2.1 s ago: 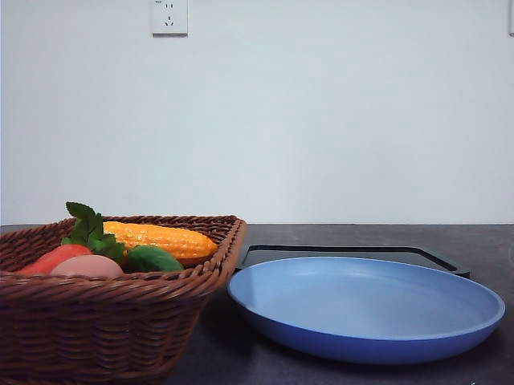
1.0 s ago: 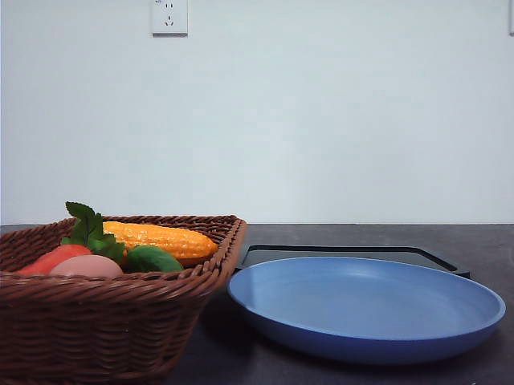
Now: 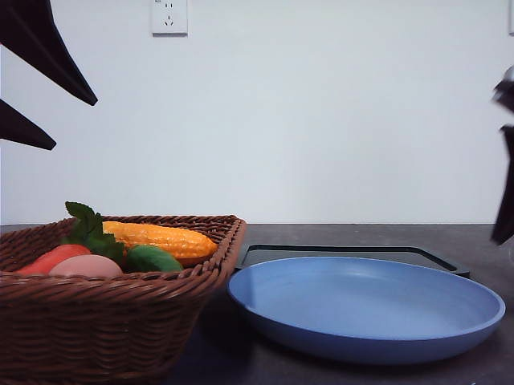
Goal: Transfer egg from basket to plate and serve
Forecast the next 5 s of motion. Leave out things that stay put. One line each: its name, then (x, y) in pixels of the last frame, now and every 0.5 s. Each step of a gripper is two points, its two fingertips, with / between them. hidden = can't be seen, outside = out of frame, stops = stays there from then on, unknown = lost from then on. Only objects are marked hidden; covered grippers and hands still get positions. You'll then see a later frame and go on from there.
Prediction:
brown egg: (87, 277) (87, 277) (87, 277) (86, 277) (85, 277) (84, 277) (83, 268) (97, 228) (206, 73) (292, 62) (318, 160)
blue plate: (366, 309) (366, 309) (379, 310) (394, 287) (401, 243) (409, 198) (412, 175) (412, 171) (407, 179) (379, 205) (375, 207)
robot's left gripper: (66, 141)/(95, 108) (66, 141)/(95, 108) (73, 139)/(102, 103) (68, 177)/(104, 143) (78, 239)/(120, 227) (84, 302)/(128, 295) (89, 310)/(114, 307) (122, 248)/(134, 246) (234, 64)/(245, 56) (312, 85)/(325, 76) (342, 182)/(358, 177)
robot's right gripper: (492, 243)/outside (447, 302)/(467, 314) (454, 305)/(454, 305) (486, 236)/(486, 236) (501, 184)/(501, 184) (507, 167)/(507, 167) (509, 159)/(509, 159) (507, 158)/(507, 158) (503, 169)/(503, 169) (471, 202)/(471, 202) (469, 202)/(469, 202)

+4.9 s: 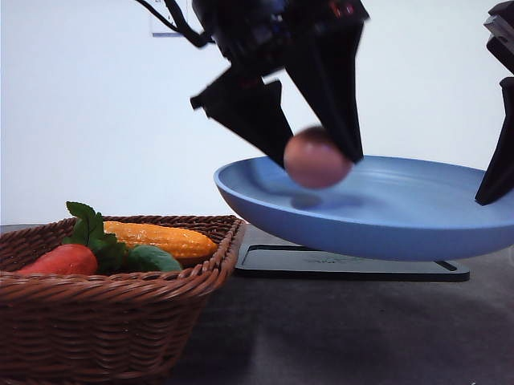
brown egg: (317, 158) (324, 175) (339, 197) (359, 223) (371, 223) (343, 229) (340, 244) (346, 244) stops
blue plate: (375, 207) (376, 210) (375, 221) (374, 236) (369, 228) (340, 232) (337, 248) stops
robot's left gripper: (338, 171)/(354, 164) (347, 198)/(363, 192) (328, 200)/(382, 182) (320, 112)/(369, 82) (258, 29)/outside outside outside outside (193, 5)/(193, 5) (85, 9)/(85, 9) outside
robot's right gripper: (469, 202)/(469, 202) (470, 202)/(470, 202) (475, 206)/(475, 206) (468, 230)/(468, 230) (442, 234)/(442, 234) (397, 237)/(397, 237) (392, 252)/(407, 262) (418, 221)/(433, 230) (408, 90)/(408, 90) (419, 1)/(419, 1) (438, 106)/(438, 106)

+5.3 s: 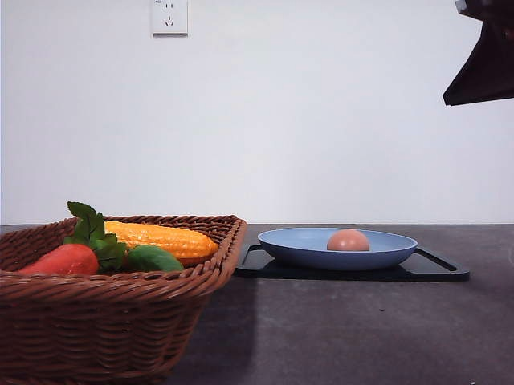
robot's right gripper: (436, 95)/(436, 95) (436, 95)/(436, 95) (436, 94)/(436, 94) (436, 95)/(436, 95) (436, 94)/(436, 94) (436, 95)/(436, 95) (436, 94)/(436, 94) outside outside outside outside

